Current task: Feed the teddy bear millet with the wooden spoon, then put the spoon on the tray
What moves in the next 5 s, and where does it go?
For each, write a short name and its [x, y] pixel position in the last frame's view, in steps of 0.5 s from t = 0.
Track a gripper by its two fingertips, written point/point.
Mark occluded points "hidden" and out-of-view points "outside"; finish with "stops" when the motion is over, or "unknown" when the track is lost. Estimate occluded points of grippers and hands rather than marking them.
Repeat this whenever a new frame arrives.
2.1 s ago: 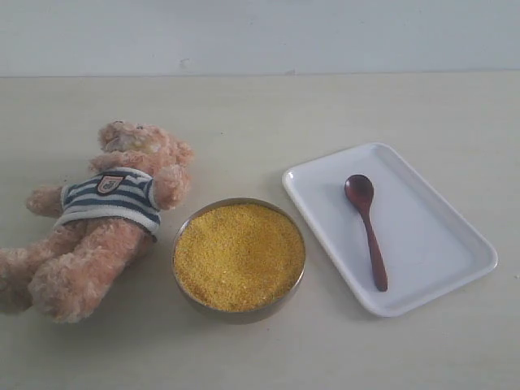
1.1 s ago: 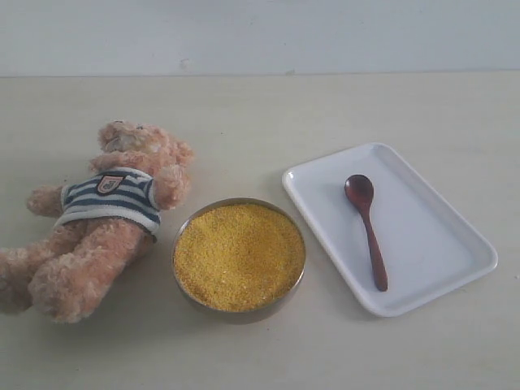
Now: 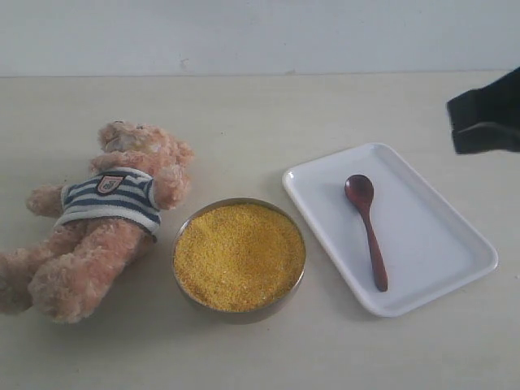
robot's right gripper: [457, 145]/[457, 145] [410, 203]/[410, 203] [393, 202]/[416, 199] [376, 206]/[402, 203] [362, 226]/[394, 223] [361, 234]/[392, 231] [360, 244]/[391, 241] [346, 239]/[376, 235] [352, 237]/[382, 234] [360, 242]/[378, 240] [361, 244]/[379, 242]

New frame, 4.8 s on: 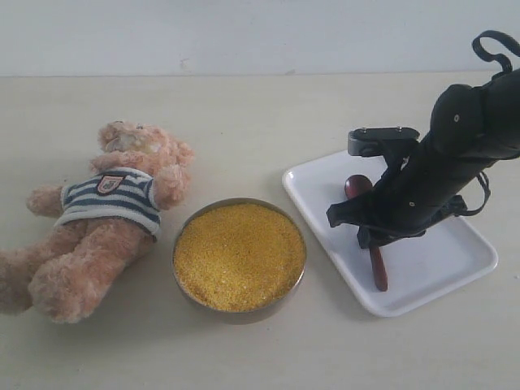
wooden spoon: [367, 226] [368, 226] [368, 227] [367, 222] [373, 207] [371, 211] [366, 216] [349, 222] [341, 233] [334, 222] [325, 217]
robot's right gripper: [361, 243]/[378, 241] [362, 248]/[380, 247] [368, 250]/[376, 249] [367, 249]/[375, 248] [382, 233]/[390, 231] [389, 233]/[397, 229] [383, 237]/[390, 231] [366, 244]/[373, 236] [360, 253]/[365, 244] [351, 246]/[354, 236] [345, 229]/[348, 219]

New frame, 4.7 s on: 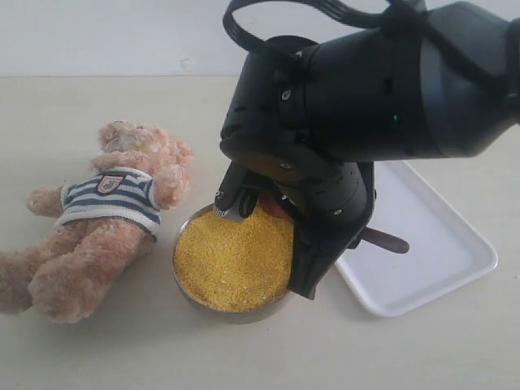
wooden spoon: [328, 222] [323, 214] [305, 216] [296, 216] [303, 221] [311, 223] [318, 223] [318, 228] [308, 253] [307, 262] [297, 251]
robot's right gripper: [349, 235]/[353, 225] [344, 228]/[347, 219] [327, 227]/[329, 217] [320, 220]/[322, 209] [326, 225]/[327, 214] [339, 218]/[340, 207] [340, 229]/[340, 219] [337, 232]/[337, 222] [329, 260]/[329, 250] [329, 274]/[329, 264] [321, 264]/[322, 253]

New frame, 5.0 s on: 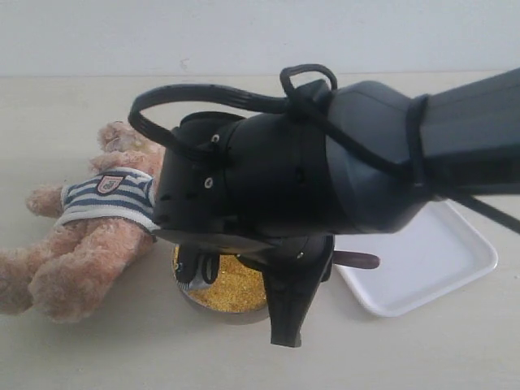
wooden spoon: [297, 251] [291, 260] [289, 266] [289, 260] [287, 261] [280, 266] [243, 227] [242, 222] [249, 212] [262, 206] [309, 229]
robot's right gripper: [321, 264]/[322, 253] [312, 274]/[313, 263] [310, 284]/[312, 273] [307, 282]/[311, 271] [309, 284]/[313, 273] [299, 291]/[304, 283] [261, 252]/[267, 245] [256, 248]/[262, 241] [258, 246]/[264, 239] [280, 230]/[286, 223] [324, 254]/[330, 247]

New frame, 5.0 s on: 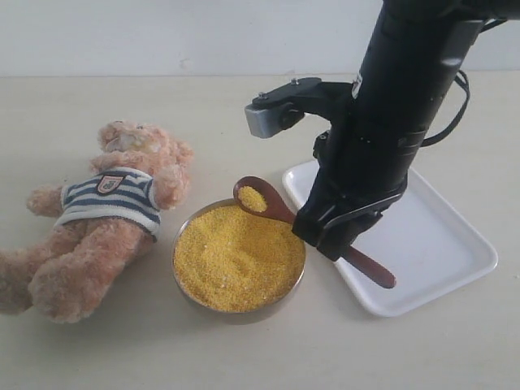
wooden spoon: [309, 229] [317, 214] [325, 200] [330, 191] [330, 191] [331, 191] [331, 191] [331, 192] [333, 194] stops
robot's left gripper: outside outside outside outside outside outside outside outside outside [33, 110]/[36, 110] [47, 104]/[50, 103]
robot's right gripper: [324, 254]/[330, 247] [323, 244]/[329, 238] [343, 217]/[349, 213] [342, 215]/[348, 210] [342, 215]/[349, 210] [343, 215]/[349, 210] [343, 215]/[349, 210] [343, 215]/[349, 210] [345, 218]/[351, 214] stops

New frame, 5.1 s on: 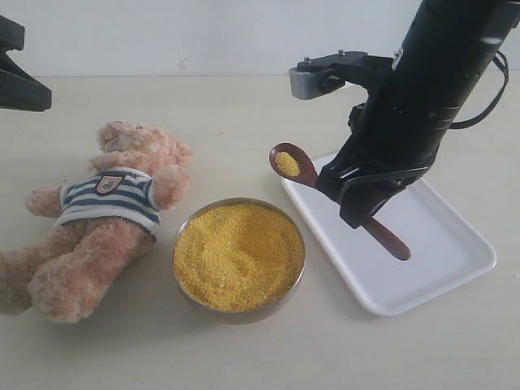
wooden spoon: [336, 198] [337, 202] [336, 198] [332, 197] [330, 196] [330, 196] [328, 195] [325, 194] [321, 190] [318, 187] [318, 186]
teddy bear in striped shirt: [101, 218] [101, 218] [101, 218] [101, 218] [101, 218] [102, 218] [107, 218] [113, 212] [114, 213] [115, 227] [115, 229]
robot's left gripper: [49, 99]/[51, 98] [54, 126]/[56, 125] [48, 166]/[81, 159] [74, 193]/[108, 192] [67, 196]/[111, 196] [80, 213]/[123, 212] [96, 222]/[139, 223] [124, 237]/[144, 239] [123, 217]/[127, 218] [117, 204]/[120, 205] [123, 222]/[126, 223]
robot's right gripper: [347, 221]/[353, 217] [349, 225]/[356, 220] [348, 222]/[354, 218] [342, 221]/[349, 216] [342, 221]/[349, 216] [341, 220]/[348, 215] [339, 219]/[346, 214] [337, 219]/[344, 215] [331, 212]/[338, 208] stops

